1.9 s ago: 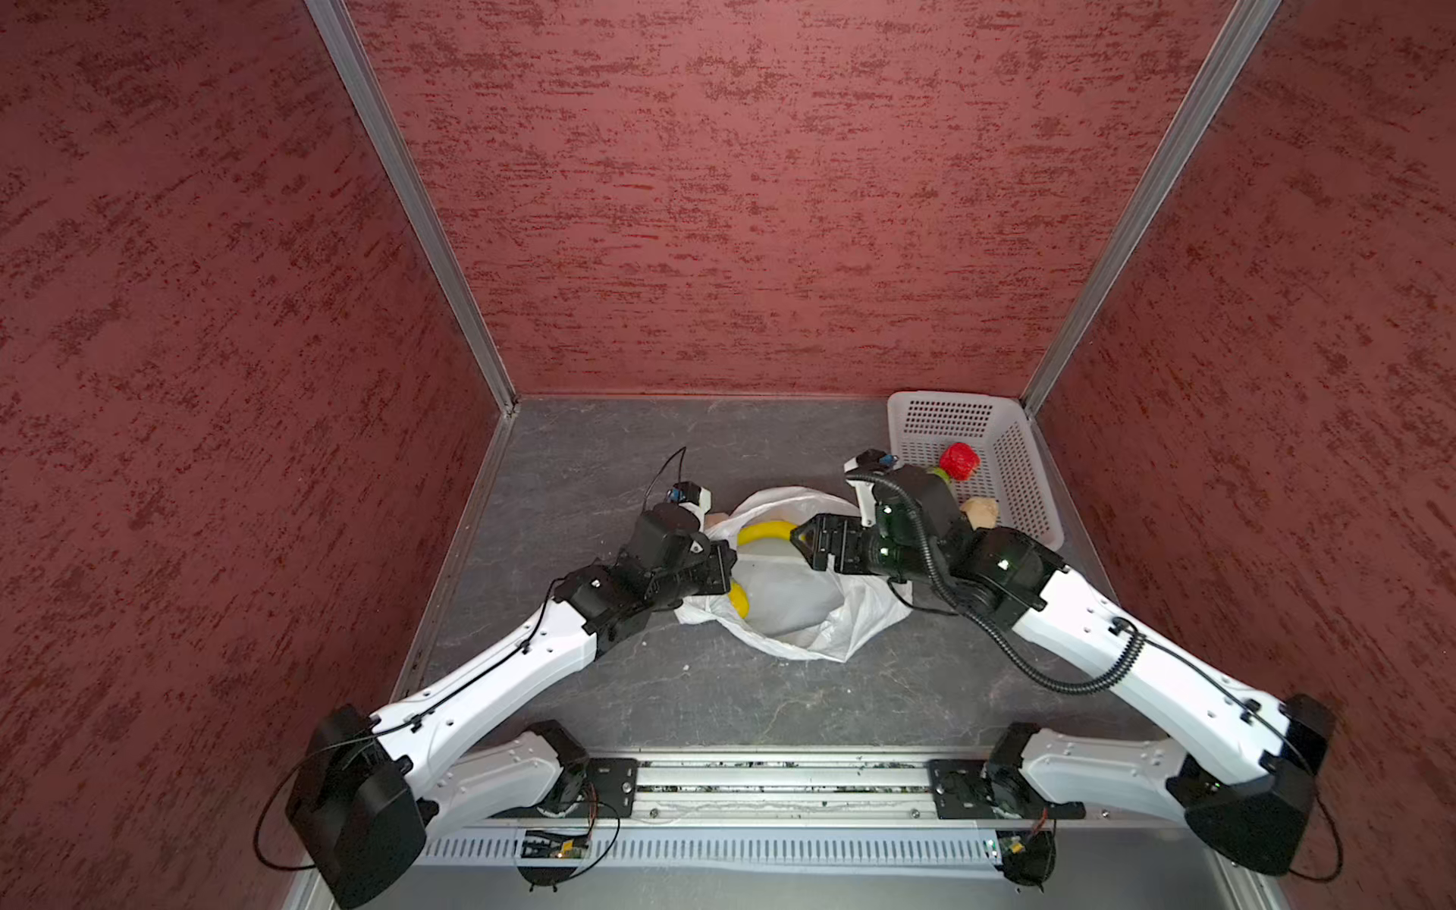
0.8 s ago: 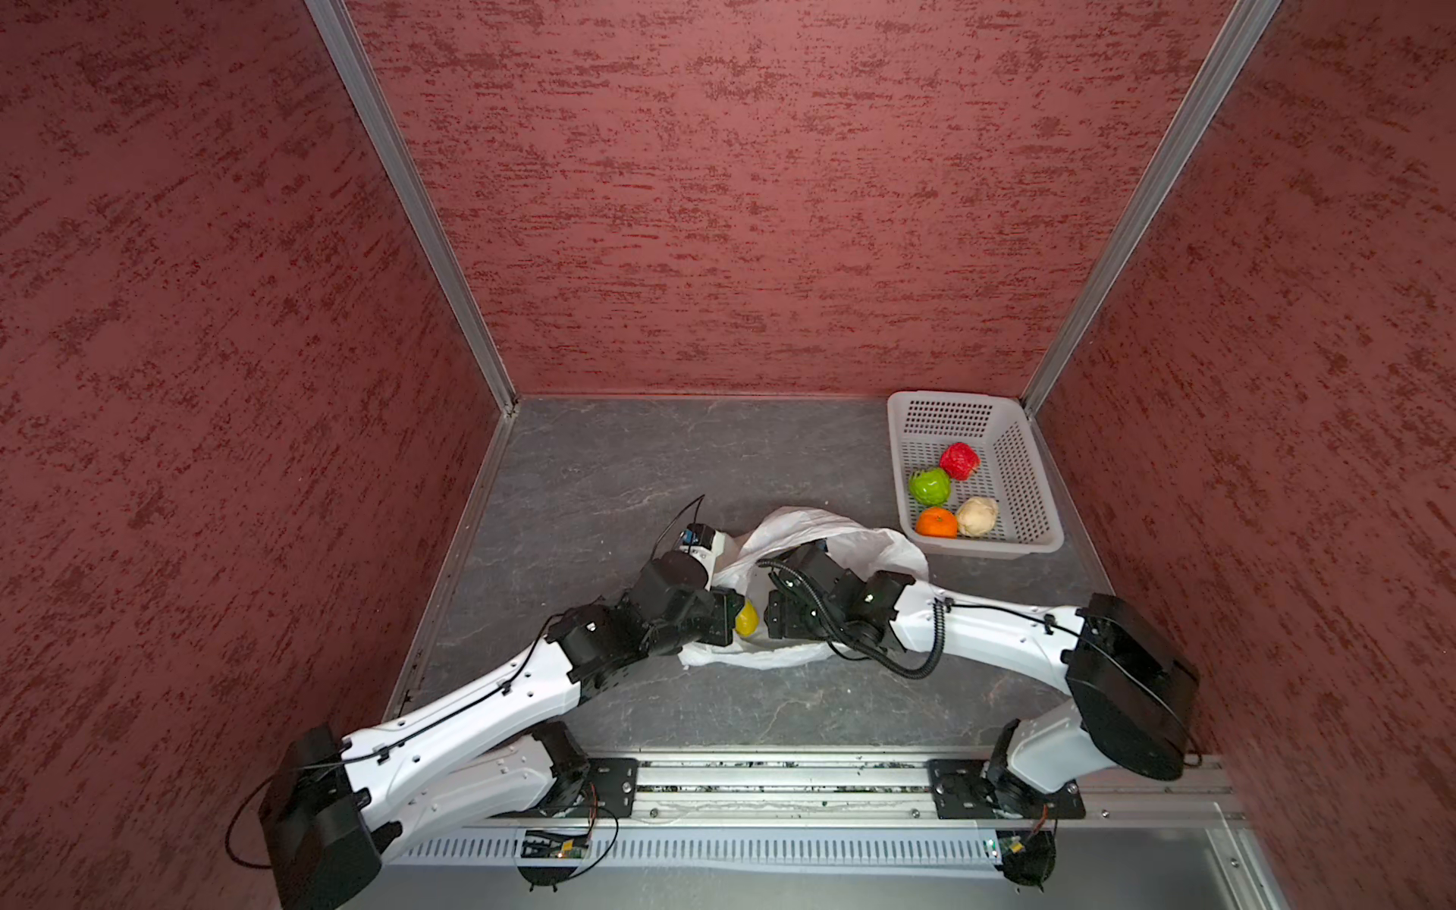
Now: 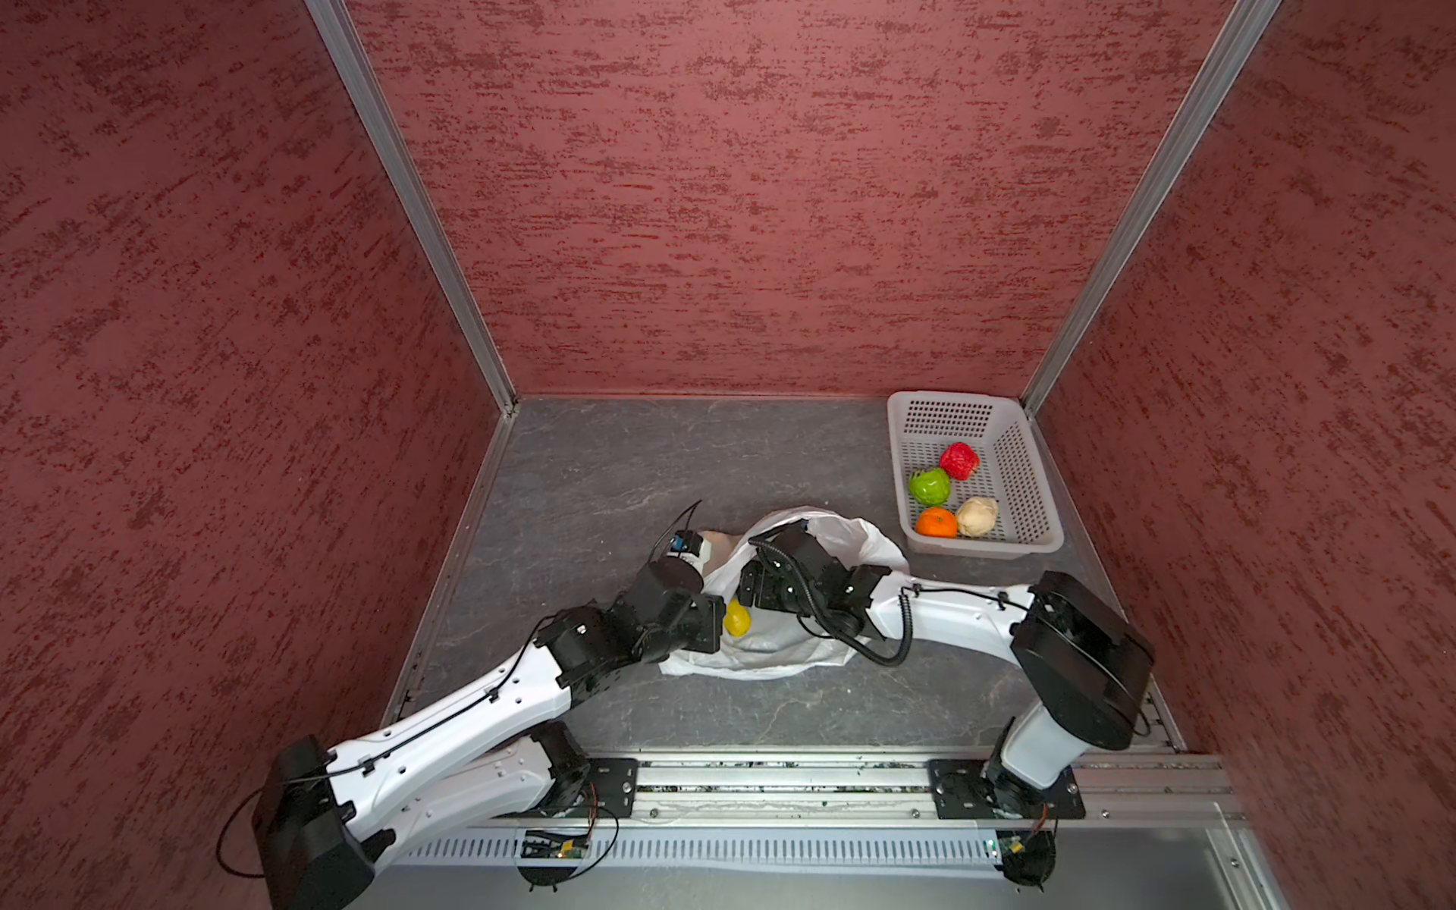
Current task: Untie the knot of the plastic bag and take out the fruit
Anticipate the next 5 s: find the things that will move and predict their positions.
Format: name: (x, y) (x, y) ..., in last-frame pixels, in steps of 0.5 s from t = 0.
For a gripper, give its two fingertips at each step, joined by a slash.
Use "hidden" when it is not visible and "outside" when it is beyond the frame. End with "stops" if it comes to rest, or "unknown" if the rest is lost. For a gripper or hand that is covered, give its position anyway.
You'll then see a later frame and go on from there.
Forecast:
green and yellow mango: (735, 610) (735, 611) (735, 608) (738, 604) (744, 602) (754, 595) (786, 562) (846, 498) (933, 441) stops
robot's left gripper: (724, 609)/(725, 610) (720, 605)/(721, 605) (717, 601)/(719, 601) (719, 602)/(720, 602) (719, 601)/(720, 601) (727, 587)/(728, 587) (728, 581)/(729, 581) stops
robot's right gripper: (734, 581)/(776, 588) (714, 594)/(756, 589) (711, 602)/(750, 595) (719, 594)/(758, 590) (724, 592)/(750, 589) (739, 602)/(764, 599) (766, 597)/(791, 595) (835, 504)/(859, 510) (923, 440)/(946, 451) (919, 430)/(939, 442) (910, 430)/(937, 445)

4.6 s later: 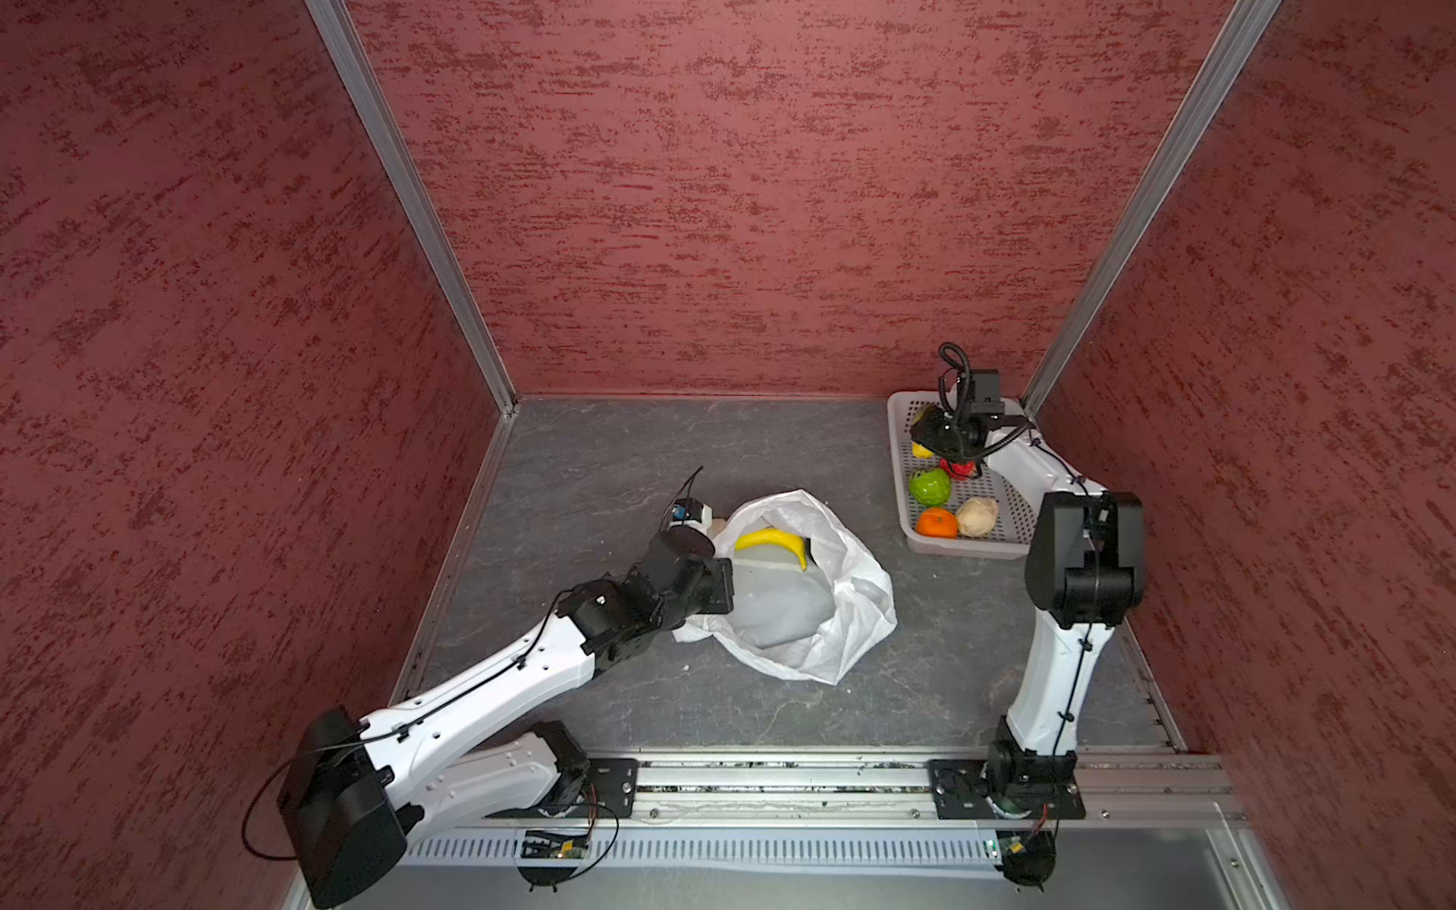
robot's left gripper: (730, 571)/(731, 571) (729, 570)/(731, 570) (729, 568)/(730, 568) (730, 562)/(731, 562) (734, 561)/(736, 561) (740, 568)/(741, 568) (751, 579)/(752, 579) (749, 583)/(751, 584) (751, 584)/(752, 584) stops
robot's right gripper: (916, 428)/(936, 439) (909, 431)/(938, 448) (913, 425)/(945, 442) (859, 472)/(896, 478) (783, 566)/(819, 550) (770, 608)/(802, 582) (749, 592)/(782, 570) (753, 560)/(791, 546) (756, 547)/(801, 538) (759, 542)/(807, 545) (764, 540)/(811, 544)

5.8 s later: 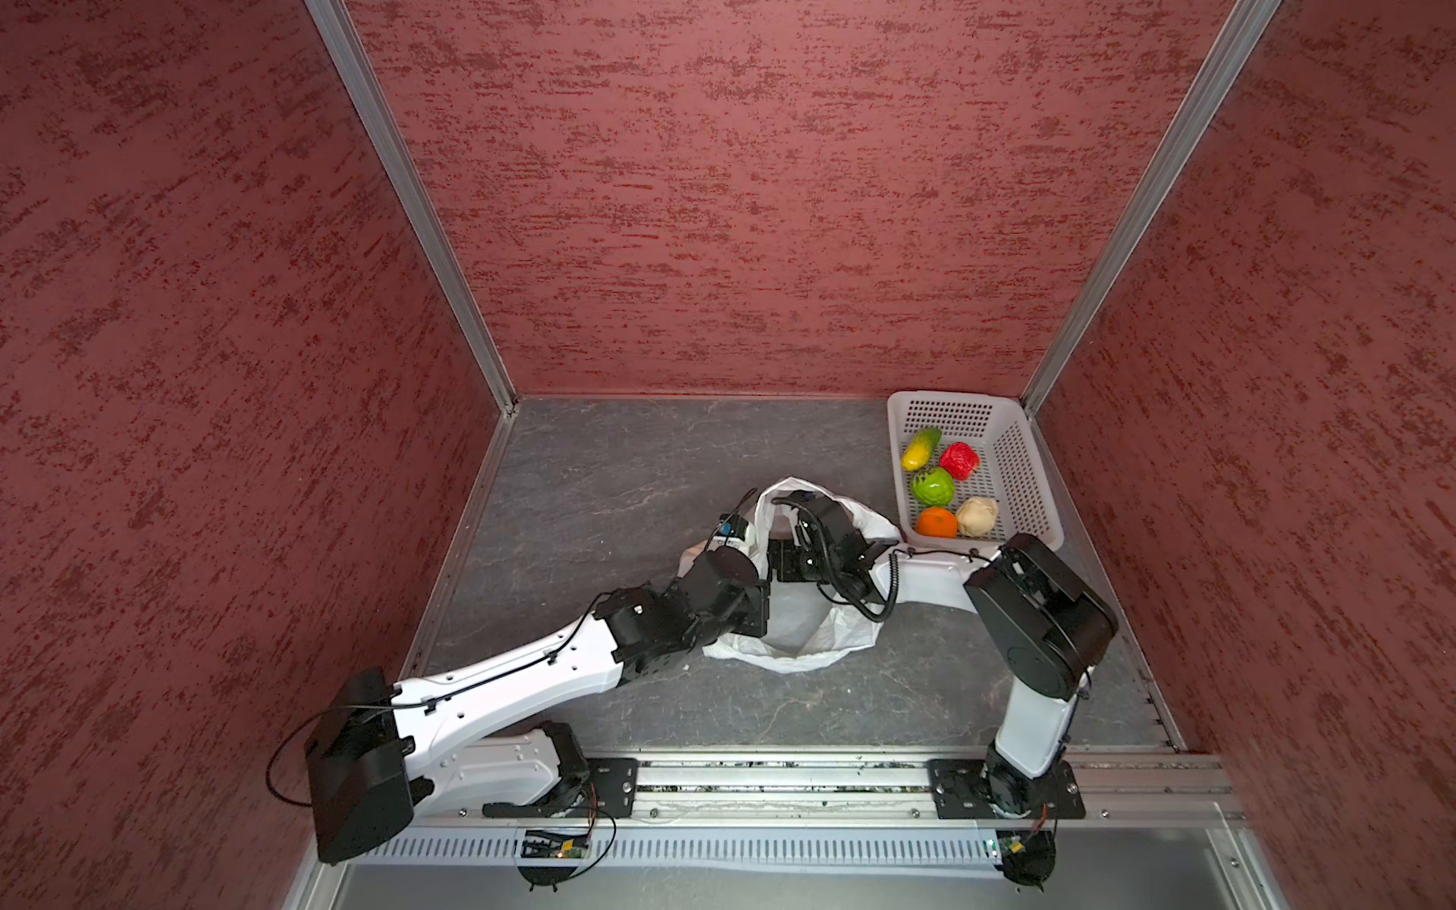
yellow banana: hidden hidden (787, 544) (788, 543) (791, 541) (793, 545) (790, 563) (797, 566) (839, 541) (925, 470) (965, 442)
robot's left gripper: (765, 591)/(767, 591) (764, 591)/(765, 591) (760, 592)/(761, 593) (759, 594)/(760, 594) (757, 592)/(759, 592) (754, 588)/(755, 588) (748, 581)/(749, 581) stops
robot's right gripper: (747, 561)/(786, 561) (754, 553)/(789, 553) (768, 556)/(791, 555) (779, 559)/(785, 558) (785, 566)/(788, 565) (789, 567)/(792, 567) (809, 587)/(812, 587) (840, 608)/(843, 607) (885, 585)/(888, 585) (970, 509)/(973, 510) (993, 484)/(996, 485)

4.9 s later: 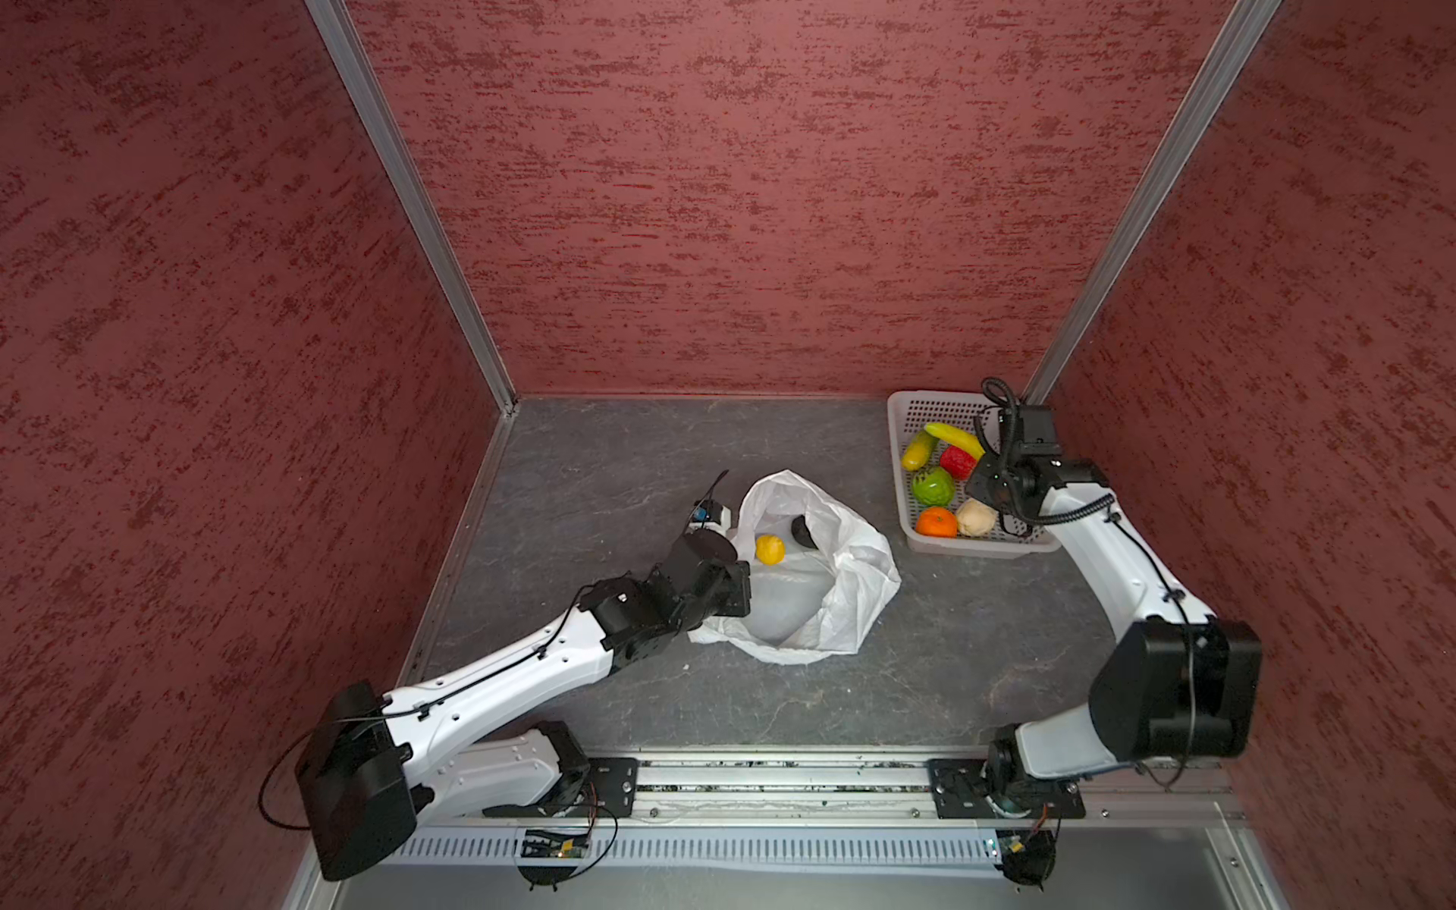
yellow banana: (960, 444) (978, 439) (983, 455) (987, 473) hidden (987, 473) stops
robot's right gripper: (990, 489)/(993, 490) (1004, 483)/(1006, 484) (996, 485)/(1013, 499) (988, 457)/(1012, 476) (891, 459)/(930, 474) (798, 509)/(846, 508) (767, 571)/(815, 560) (754, 595)/(799, 582) (749, 579)/(792, 573) (746, 558)/(789, 560) (750, 552)/(791, 556)

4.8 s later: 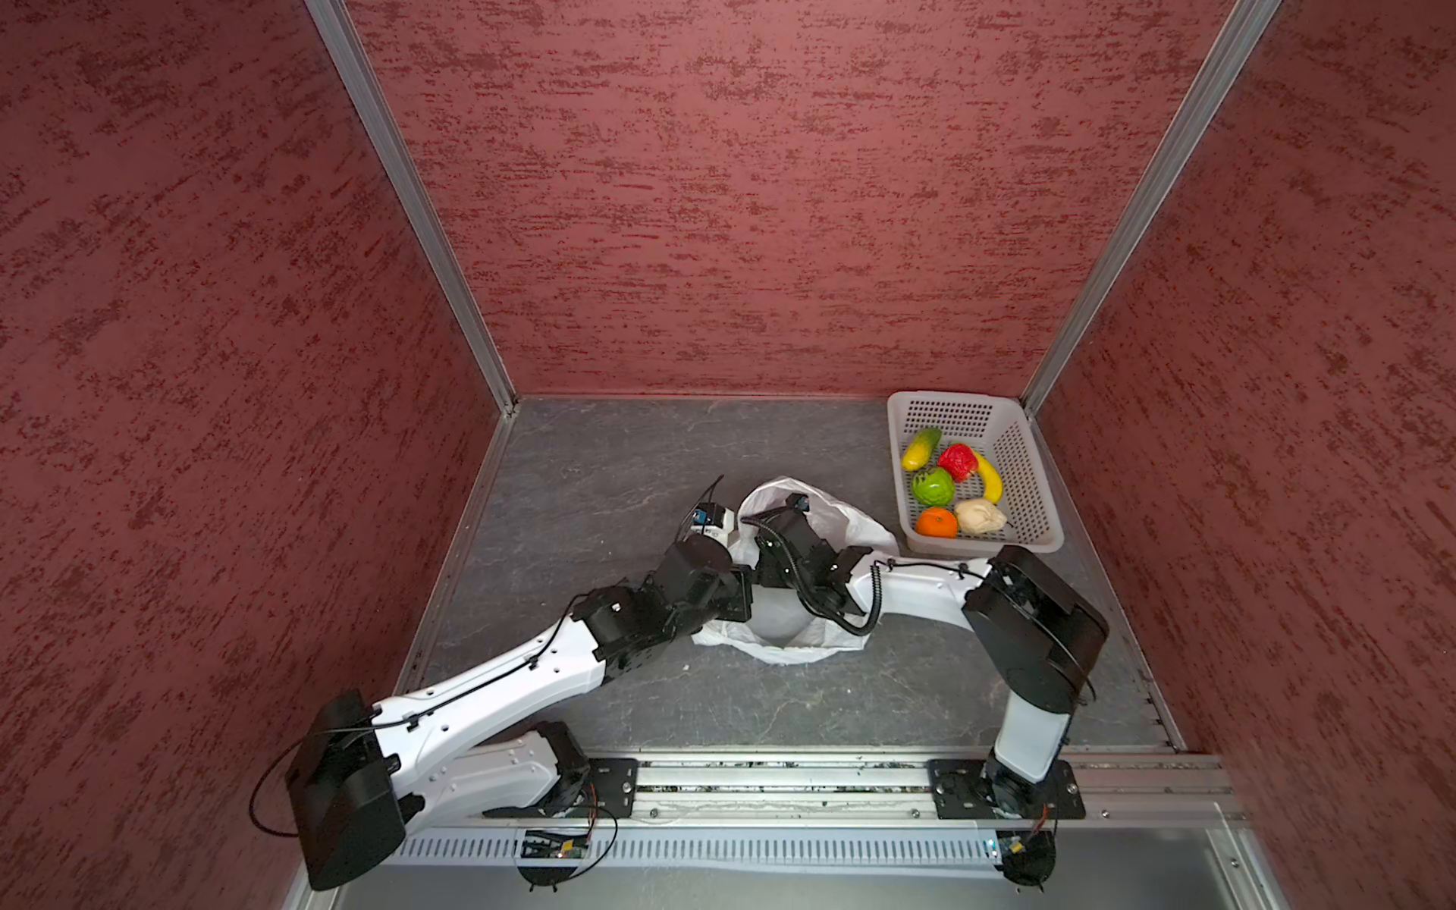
small round yellow fruit: hidden hidden hidden hidden (788, 562) (842, 514) hidden hidden hidden (972, 483) (967, 487)
robot's right gripper: (751, 556)/(794, 560) (754, 546)/(782, 549) (756, 547)/(780, 549) (751, 572)/(775, 572) (773, 562)/(797, 564) (837, 501)/(863, 508) (941, 458)/(967, 471) (955, 447)/(979, 460) (959, 460)/(981, 472) (967, 460)/(1003, 479) (962, 449)/(1000, 470)

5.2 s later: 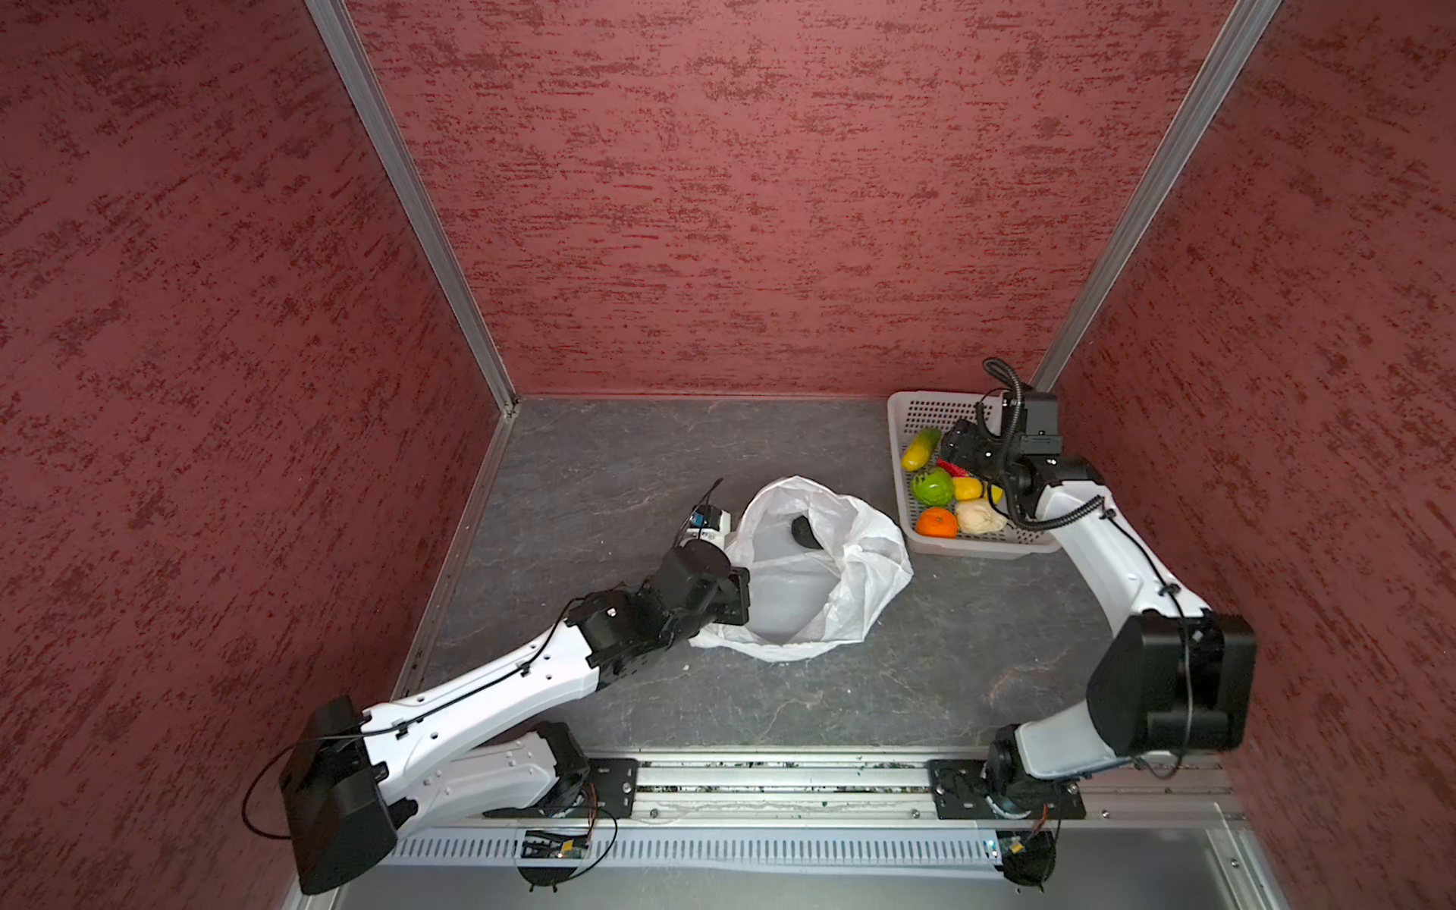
white plastic bag: (808, 571) (803, 572) (802, 573) (799, 575) (796, 577) (796, 578) (795, 582) (789, 594) (789, 600) (794, 610) (796, 612)
robot's left gripper: (747, 576)/(749, 576) (751, 579)/(752, 579) (749, 578)/(750, 578) (738, 591)/(739, 591) (751, 615)/(752, 615) (760, 617)/(766, 618) (739, 585)/(792, 603) (760, 536)/(813, 556) (798, 524)/(844, 547) (808, 516)/(854, 538) (825, 527)/(871, 554)
robot's right gripper: (942, 438)/(982, 456) (842, 501)/(882, 508) (777, 586)/(820, 581) (776, 568)/(818, 566) (821, 534)/(863, 538) (797, 543)/(834, 553) (798, 556)/(836, 566) (802, 551)/(841, 563) (808, 568)/(847, 583) (815, 568)/(850, 584) (818, 580)/(854, 597)

